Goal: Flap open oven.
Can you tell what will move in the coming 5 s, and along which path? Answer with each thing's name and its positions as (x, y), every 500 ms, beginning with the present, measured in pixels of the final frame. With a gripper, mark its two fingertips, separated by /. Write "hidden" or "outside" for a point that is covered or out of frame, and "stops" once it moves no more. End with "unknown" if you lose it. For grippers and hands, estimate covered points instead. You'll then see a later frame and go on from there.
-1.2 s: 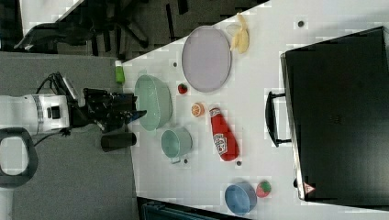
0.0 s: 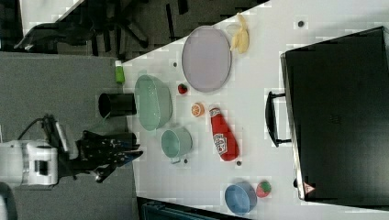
oven door with black handle: (288, 119) (288, 119) (288, 119) (288, 119) (288, 119) (287, 118) (284, 118) (281, 117) (278, 117) stops
black robot gripper: (143, 153)/(139, 146) (188, 141)/(183, 137) (234, 130)/(228, 128) (261, 126)/(255, 124) (276, 126)/(270, 124) (290, 126)/(284, 125) (287, 123)/(283, 123) (279, 122)/(275, 122) (271, 121)/(268, 121) (262, 119)/(260, 119) (226, 109)/(223, 109)

